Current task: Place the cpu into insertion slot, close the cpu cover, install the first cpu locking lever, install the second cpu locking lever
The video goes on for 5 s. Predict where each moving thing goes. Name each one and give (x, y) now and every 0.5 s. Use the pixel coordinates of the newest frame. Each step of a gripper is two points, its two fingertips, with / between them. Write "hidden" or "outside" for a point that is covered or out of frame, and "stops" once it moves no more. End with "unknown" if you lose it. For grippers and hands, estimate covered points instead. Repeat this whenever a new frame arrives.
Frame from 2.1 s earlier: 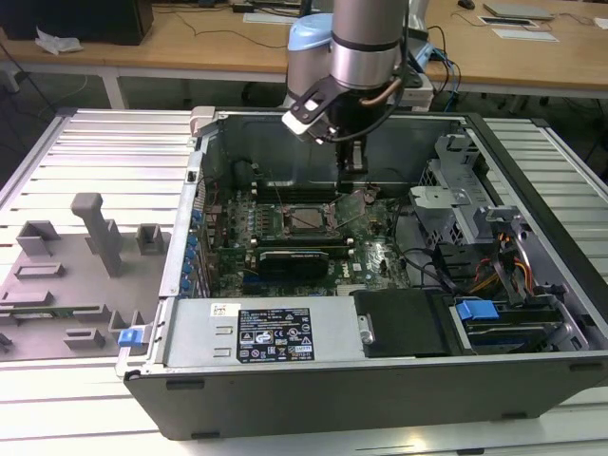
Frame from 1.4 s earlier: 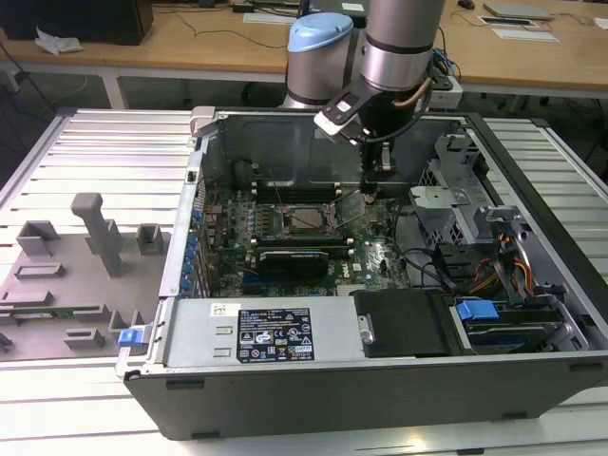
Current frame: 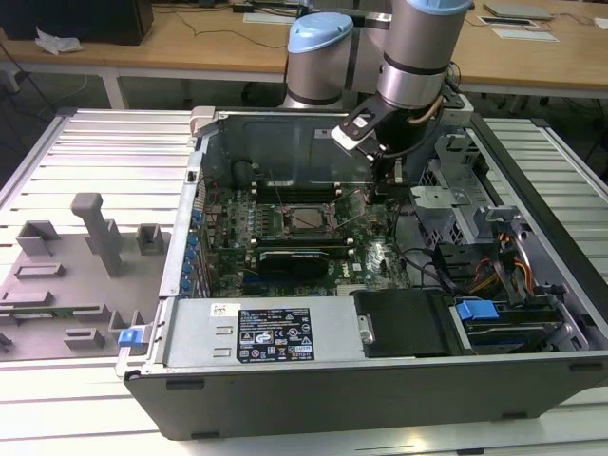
metal CPU socket cover: (348, 208) (344, 206) (339, 204) (333, 203) (326, 207) (319, 211) (313, 215) (309, 218) stops
metal CPU locking lever: (304, 221) (305, 229) stops
gripper: (376, 202)/(376, 201) (365, 202)/(365, 202) (358, 202)/(358, 202) (348, 202)/(348, 202) (341, 202)/(341, 202) (335, 202)/(334, 202) (331, 203)/(331, 203) (326, 204)/(326, 204) (324, 205)/(324, 205) (321, 206)/(321, 206) (313, 207)/(313, 207)

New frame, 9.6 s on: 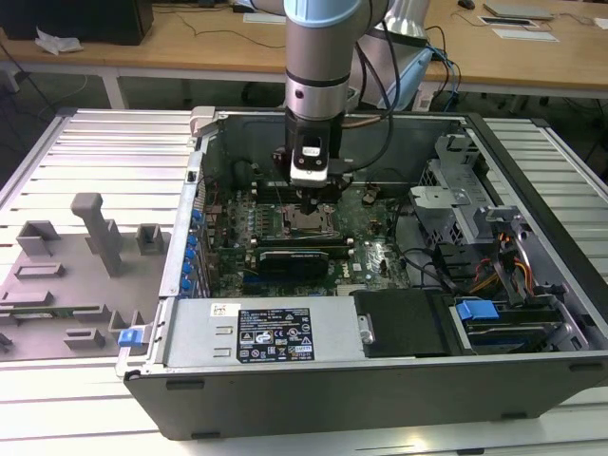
gripper: (309, 212)/(308, 212) (308, 212)/(308, 212) (308, 212)/(308, 212) (308, 212)/(308, 211) (308, 211)/(308, 211) (308, 212)/(307, 212) (308, 212)/(307, 212) (308, 213)/(307, 213) (307, 216)/(306, 216) (304, 219)/(303, 219) (298, 220)/(298, 220)

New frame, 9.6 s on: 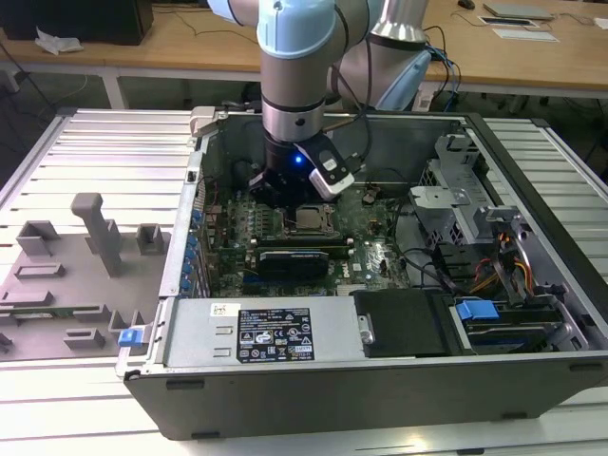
gripper: (291, 220)/(290, 220) (292, 220)/(291, 220) (292, 217)/(292, 217) (296, 216)/(296, 216) (309, 216)/(308, 217) (312, 216)/(311, 216) (312, 209)/(312, 209) stops

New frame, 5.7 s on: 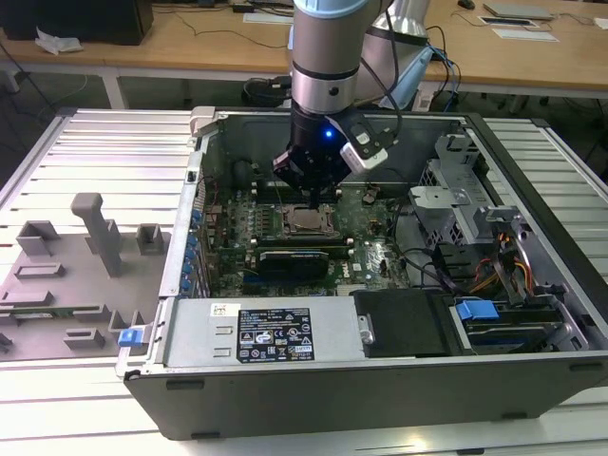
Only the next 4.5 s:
gripper: (313, 204)/(313, 204) (313, 203)/(313, 203) (310, 203)/(310, 203) (305, 203)/(305, 203) (297, 203)/(296, 203) (292, 203)/(292, 203) (293, 196)/(293, 196) (293, 192)/(292, 192) (282, 192)/(281, 192) (272, 190)/(271, 190)

